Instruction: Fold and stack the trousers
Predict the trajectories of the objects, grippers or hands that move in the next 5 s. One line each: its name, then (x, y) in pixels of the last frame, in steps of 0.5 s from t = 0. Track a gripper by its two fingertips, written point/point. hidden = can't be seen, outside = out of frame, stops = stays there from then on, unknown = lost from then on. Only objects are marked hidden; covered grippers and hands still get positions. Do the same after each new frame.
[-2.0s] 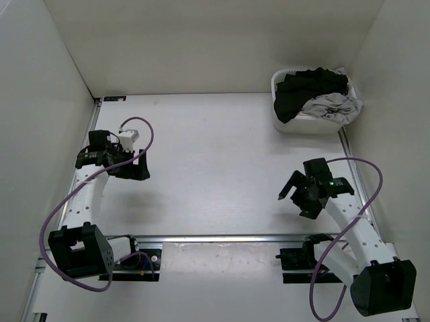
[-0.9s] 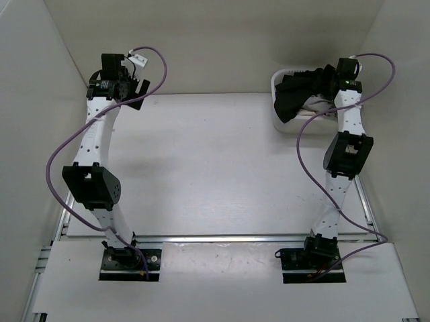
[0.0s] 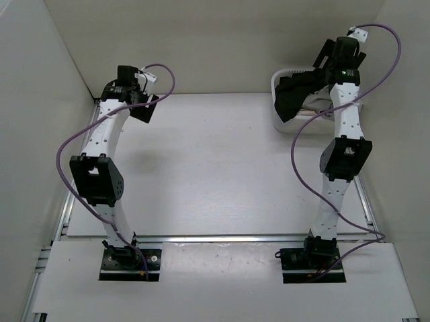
black trousers: (306, 91) (304, 92) (304, 71) (267, 79) (173, 114) (209, 165) (210, 165) (201, 161) (208, 140) (209, 141) (214, 148)
robot's left gripper: (128, 110)/(146, 119) (129, 115)/(147, 123) (131, 121)/(149, 130) (135, 117)/(154, 125) (106, 116)/(127, 121) (131, 139)/(145, 148) (137, 174)/(147, 181) (138, 177)/(138, 177) (99, 121)/(99, 121) (119, 97)/(120, 98) (144, 133)/(157, 144)
robot's right gripper: (323, 62)/(343, 71) (321, 87)/(324, 88) (335, 36)/(335, 36) outside (203, 40)/(203, 40) (248, 149)/(272, 151) (253, 183)/(270, 189) (256, 177)/(256, 177) (285, 109)/(285, 109) (274, 133)/(274, 133) (272, 159)/(291, 167)

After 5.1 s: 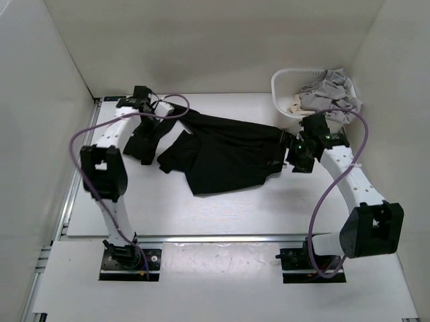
black trousers: (215, 149) (215, 149) (216, 149) (210, 156) (213, 155) (212, 156) (212, 156) (211, 155) (210, 151) (200, 150) (208, 143)
robot's left gripper: (142, 135)/(156, 146) (158, 161)/(170, 173) (160, 160)/(160, 160) (104, 137)/(104, 137) (110, 151)/(119, 155) (92, 169)/(105, 169) (117, 173)/(132, 170) (128, 176)/(128, 176) (105, 160)/(105, 160) (92, 184)/(92, 184) (101, 158)/(101, 158)
robot's right gripper: (272, 162)/(292, 170) (268, 164)/(283, 173) (283, 165)/(283, 165) (314, 160)/(314, 160) (314, 163)/(319, 167) (309, 164)/(322, 174) (304, 174)/(315, 184) (304, 168)/(314, 178) (306, 161)/(306, 161) (307, 184)/(307, 184) (312, 132)/(312, 132)

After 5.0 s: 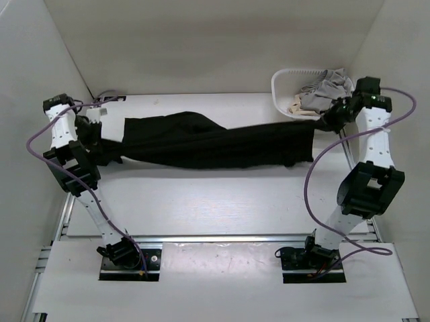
black trousers: (208, 143) (214, 169) (218, 168) (218, 168) (219, 168) (221, 169) (222, 169) (223, 170) (224, 167) (224, 166) (220, 183)
robot's left gripper: (102, 154)/(102, 154) (107, 196)/(107, 196) (91, 143)/(101, 144) (96, 171)/(110, 171) (113, 160)/(114, 160) (158, 159)/(161, 161) (168, 153)/(176, 164) (142, 153)/(153, 158) (147, 158)/(147, 158) (90, 164)/(90, 164) (94, 200)/(94, 200)
robot's right gripper: (313, 127)/(313, 127) (313, 201)/(313, 201) (325, 196)/(325, 196) (327, 199)/(327, 199) (329, 199)/(329, 199) (330, 199)/(330, 199) (329, 201)/(329, 201) (326, 205)/(326, 205) (326, 205)/(326, 205) (340, 190)/(340, 190) (335, 208)/(335, 208)

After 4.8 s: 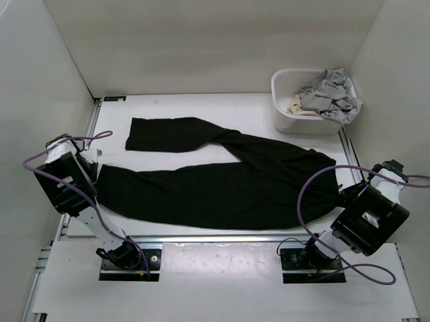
black trousers: (222, 181) (218, 185) (216, 187) (215, 187) (215, 187) (215, 185) (215, 183) (213, 184) (212, 184) (211, 183) (204, 186)
robot's left gripper: (96, 195)/(96, 195) (88, 210)/(88, 210) (79, 162)/(95, 164) (130, 139)/(145, 143) (140, 141)/(140, 141) (115, 121)/(115, 121) (117, 119)/(117, 119) (115, 145)/(126, 147) (108, 153)/(123, 151) (117, 150)/(117, 150) (88, 145)/(88, 145)
robot's right gripper: (336, 205)/(336, 205) (334, 214)/(336, 216) (332, 187)/(347, 200) (331, 160)/(345, 171) (324, 167)/(324, 167) (335, 158)/(335, 158) (336, 155)/(336, 155) (327, 156)/(327, 156) (324, 161)/(324, 161) (327, 156)/(327, 156) (336, 157)/(336, 157)

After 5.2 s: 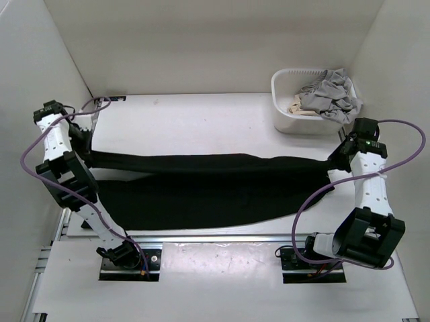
black trousers: (200, 188) (200, 188) (202, 191) (203, 197) (203, 200) (203, 205) (205, 201) (212, 187) (214, 177) stops
robot's left gripper: (93, 161)/(93, 161) (93, 172)/(93, 172) (94, 203)/(94, 203) (89, 202)/(89, 202) (90, 214)/(90, 214) (73, 201)/(86, 202) (98, 209)/(107, 211) (102, 175)/(110, 178) (97, 163)/(111, 166) (91, 191)/(105, 191) (99, 190)/(99, 190)
robot's right gripper: (333, 164)/(333, 164) (328, 171)/(328, 171) (326, 192)/(326, 192) (328, 202)/(328, 202) (329, 210)/(329, 210) (330, 193)/(341, 208) (296, 194)/(302, 197) (303, 184)/(308, 188) (306, 160)/(315, 166) (318, 178)/(328, 187) (321, 189)/(330, 197)

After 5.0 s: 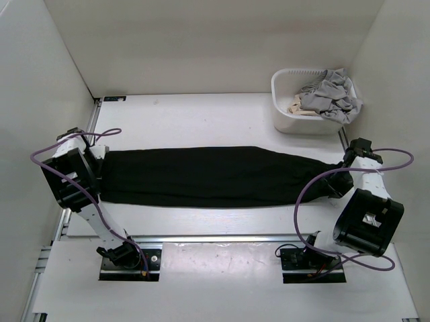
robot's left gripper: (99, 190)/(99, 190) (98, 189)/(98, 189) (85, 178)/(85, 178) (92, 188)/(106, 190) (102, 191)/(102, 191) (91, 185)/(103, 187) (99, 186)/(99, 186) (92, 186)/(92, 186) (91, 197)/(98, 198) (72, 189)/(80, 190) (109, 177)/(118, 178)
robot's right gripper: (322, 189)/(330, 196) (325, 191)/(325, 191) (341, 180)/(341, 180) (336, 187)/(336, 187) (336, 188)/(336, 188) (336, 188)/(336, 188) (336, 189)/(336, 189) (338, 193)/(338, 193) (322, 187)/(336, 203) (327, 190)/(327, 190) (343, 164)/(344, 164)

